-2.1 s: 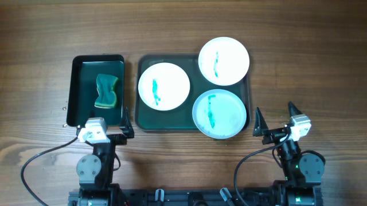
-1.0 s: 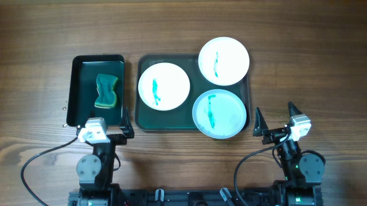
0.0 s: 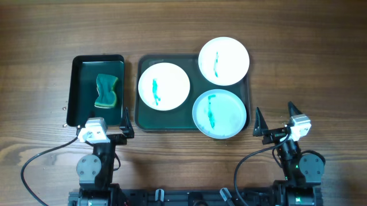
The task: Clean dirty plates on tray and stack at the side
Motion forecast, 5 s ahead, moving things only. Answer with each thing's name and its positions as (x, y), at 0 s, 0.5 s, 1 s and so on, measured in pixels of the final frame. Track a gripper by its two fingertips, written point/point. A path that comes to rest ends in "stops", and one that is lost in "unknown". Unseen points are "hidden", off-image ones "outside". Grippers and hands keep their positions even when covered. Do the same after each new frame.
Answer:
robot's left gripper: (93, 111)/(123, 109) (93, 111)/(123, 109) (93, 111)/(123, 109) (93, 111)/(123, 109) (93, 111)/(123, 109) (93, 111)/(123, 109) (85, 110)/(115, 105) (83, 111)/(114, 106) (84, 96)/(117, 92) (107, 86)/(135, 81) (82, 98)/(108, 86)
robot's right gripper: (258, 108)/(288, 103) (258, 108)/(288, 103) (258, 108)/(288, 103) (258, 108)/(288, 103) (258, 108)/(288, 103) (258, 108)/(288, 103) (258, 108)/(288, 103) (251, 108)/(278, 101) (241, 78)/(265, 75) (214, 78)/(234, 79) (185, 85)/(195, 86)

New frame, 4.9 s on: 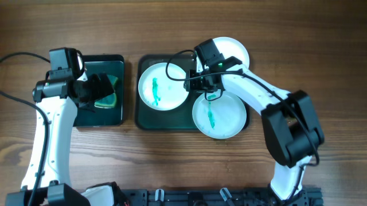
green sponge: (106, 91) (106, 91) (106, 92) (103, 88) (111, 81) (140, 83) (161, 88) (150, 89) (162, 84) (164, 87) (161, 88)
robot's left gripper: (82, 98)/(109, 86) (83, 96)/(108, 84) (99, 91)/(115, 89) (108, 91)/(109, 91) (101, 77)/(101, 77) (141, 70)/(141, 70) (164, 85)/(164, 85) (150, 84)/(150, 84) (161, 77)/(161, 77) (164, 91)/(164, 91) (150, 81)/(150, 81)
robot's right gripper: (184, 85)/(196, 86) (187, 85)/(188, 85) (187, 85)/(187, 85) (187, 84)/(187, 84) (187, 84)/(187, 84) (186, 86)/(186, 86) stops

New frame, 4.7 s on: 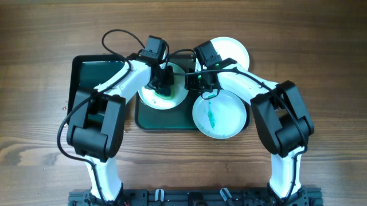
green sponge: (165, 88) (159, 88) (153, 89) (154, 90) (157, 92) (163, 91) (160, 90) (154, 88) (138, 78) (113, 68) (107, 68)
white plate: (163, 86) (163, 86) (163, 86) (164, 86) (164, 86) (165, 86) (166, 86) (166, 85) (167, 83) (169, 77) (168, 67)
robot's left gripper: (166, 83)/(166, 83) (159, 84)/(159, 84) (158, 80)/(158, 80) (178, 91)/(178, 91) (151, 82)/(151, 82) (162, 84)/(162, 84) (176, 86)/(176, 86) (145, 82)/(145, 82) (140, 68)/(140, 68) (104, 59)/(104, 58) (104, 57)/(104, 57)
robot's right gripper: (186, 87)/(187, 87) (186, 87)/(186, 87) (186, 87)/(186, 87) (186, 87)/(186, 87) (186, 87)/(187, 87) (188, 86)/(188, 86) (189, 85)/(189, 85) (188, 85)/(189, 85) (190, 85)/(190, 85) (193, 81)/(193, 81) (190, 67)/(190, 66)

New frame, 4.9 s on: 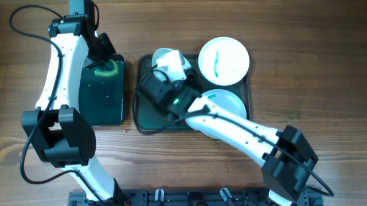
green sponge: (107, 68) (107, 68) (107, 67) (111, 67) (119, 67) (121, 68) (130, 71) (141, 74) (145, 76) stops
white plate: (167, 66) (169, 70) (170, 74) (207, 79) (266, 84) (279, 86) stops
light blue plate: (219, 114) (219, 114) (219, 114) (219, 114) (219, 114) (219, 114) (219, 114) (219, 114) (217, 113) (174, 98) (175, 101)
robot's left gripper: (104, 58)/(104, 58) (104, 56)/(104, 56) (104, 56)/(104, 56) (118, 56)/(119, 56) (121, 56)/(121, 56) (121, 56)/(121, 56) (126, 59)/(126, 59) (147, 65)/(147, 65) stops
robot's right gripper: (192, 69)/(193, 69) (184, 54)/(184, 54) (181, 60)/(182, 60) (255, 51)/(256, 52) (301, 96)/(301, 96) (292, 92)/(300, 99) (249, 100)/(258, 103) (243, 114)/(251, 116) (242, 116)/(243, 116) (199, 105)/(199, 105) (199, 98)/(201, 98)

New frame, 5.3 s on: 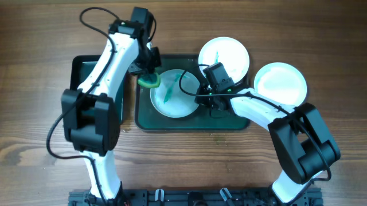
green sponge: (149, 80) (163, 88) (178, 95) (166, 96) (164, 97) (164, 98) (163, 99) (163, 100) (165, 102) (168, 104) (181, 108)
light blue plate: (175, 93) (175, 95) (176, 97) (173, 99) stops
robot's left gripper: (152, 71)/(152, 71) (169, 82)/(169, 82) (181, 89)/(181, 89) (169, 91)/(169, 91) (168, 92)/(168, 92) (166, 95)/(166, 95) (181, 102)/(181, 102) (160, 94)/(160, 94) (185, 93)/(185, 93) (159, 96)/(159, 96) (187, 98)/(188, 98)

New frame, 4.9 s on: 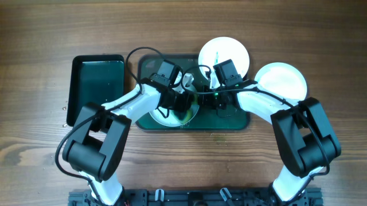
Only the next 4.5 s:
green sponge: (184, 111) (167, 95) (146, 100) stops
light blue plate: (174, 102) (173, 101) (174, 101) (185, 89) (195, 77) (224, 76) (258, 78) (292, 80) (282, 85) (280, 86)
robot's left gripper: (189, 106)/(189, 106) (161, 88)/(161, 88) (146, 91)/(146, 91) stops
robot's right gripper: (197, 102)/(197, 102) (197, 102)/(197, 102) (198, 103)/(198, 103) (215, 102)/(215, 102) (224, 85)/(224, 85) (220, 68)/(221, 68) (231, 83)/(232, 83) (315, 94)/(316, 94) (294, 97)/(303, 105) (247, 68)/(255, 73)

